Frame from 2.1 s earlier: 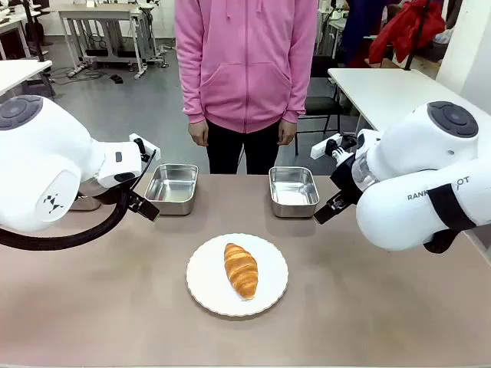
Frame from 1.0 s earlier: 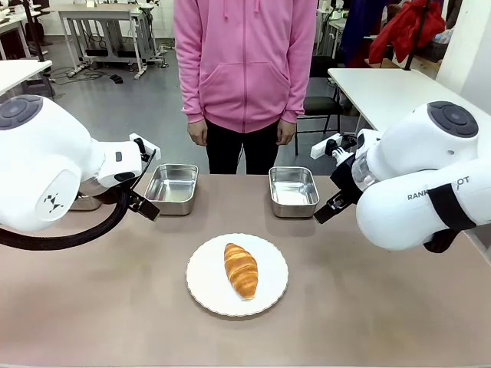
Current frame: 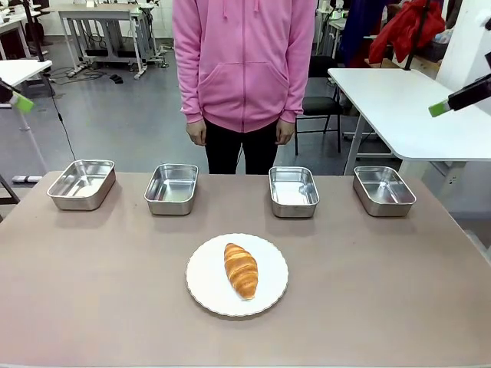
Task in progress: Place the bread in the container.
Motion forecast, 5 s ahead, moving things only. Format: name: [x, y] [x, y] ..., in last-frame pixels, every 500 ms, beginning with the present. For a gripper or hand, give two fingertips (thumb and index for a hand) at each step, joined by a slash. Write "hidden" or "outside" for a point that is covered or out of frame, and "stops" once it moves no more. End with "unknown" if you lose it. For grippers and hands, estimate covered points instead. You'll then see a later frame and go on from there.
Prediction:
robot's left gripper: [30, 108]/[19, 95] [32, 109]/[20, 96] [42, 97]/[30, 90] [47, 91]/[35, 87] [44, 95]/[30, 93] stops
robot's right gripper: [450, 102]/[430, 111] [450, 105]/[431, 113] [450, 85]/[433, 92] [454, 91]/[439, 96] stops

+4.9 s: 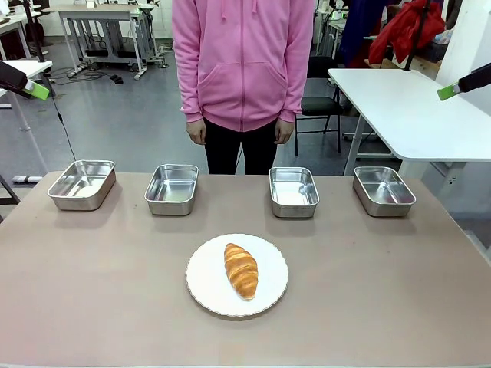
hand on the left: [204, 142]/[203, 145] [204, 142]/[203, 145] [204, 142]/[203, 145] [204, 142]/[203, 145] [205, 142]/[203, 145] [205, 142]/[203, 145] [201, 144]/[199, 149] [196, 149]/[190, 155] [190, 153]/[183, 161] [185, 156]/[179, 164] [186, 157]/[180, 164]
hand on the right: [276, 140]/[278, 144] [276, 140]/[278, 144] [276, 140]/[278, 144] [276, 140]/[278, 144] [276, 140]/[278, 144] [277, 140]/[278, 144] [278, 140]/[280, 144] [280, 139]/[281, 143] [284, 138]/[285, 142] [295, 139]/[296, 142] [307, 142]/[306, 146]

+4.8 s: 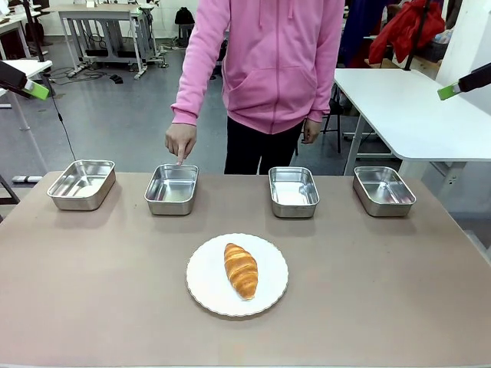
hand on the right: [305, 140]/[305, 143] [310, 146]/[309, 151] [295, 144]/[295, 148] [281, 141]/[282, 145] [275, 139]/[276, 143] stops
robot's left gripper: [45, 95]/[31, 93] [45, 95]/[31, 93] [45, 95]/[31, 93] [101, 84]/[78, 79] [209, 139]/[170, 142] [242, 169]/[203, 171] [244, 182]/[203, 185] [256, 231]/[212, 240] [266, 260]/[226, 271] [268, 263]/[228, 273] [263, 264]/[224, 272]

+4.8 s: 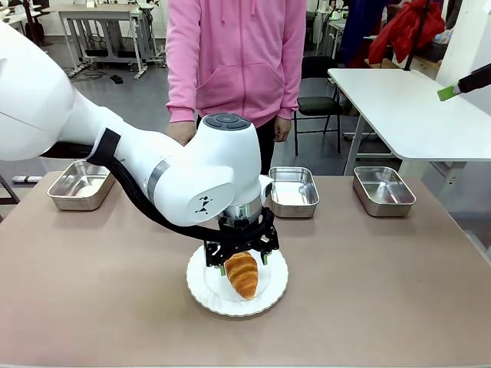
croissant: [241, 271] [241, 271] [241, 271] [242, 270] [235, 257] [200, 210] [178, 184] [178, 179] [177, 185] [176, 190] [176, 190]
hand on the left: [188, 154]/[182, 163] [190, 152]/[183, 160] [192, 150]/[185, 158] [192, 149]/[186, 157] [192, 147]/[186, 154] [194, 143]/[188, 149] [194, 140]/[189, 147] stops
robot's left gripper: [264, 264]/[225, 273] [262, 266]/[224, 274] [253, 271]/[228, 276] [250, 270]/[232, 274] [247, 263]/[231, 266] [203, 204]/[187, 206] [190, 182]/[177, 184] [191, 180]/[173, 181] [190, 178]/[166, 179] [194, 176]/[164, 177] [195, 176]/[164, 178]

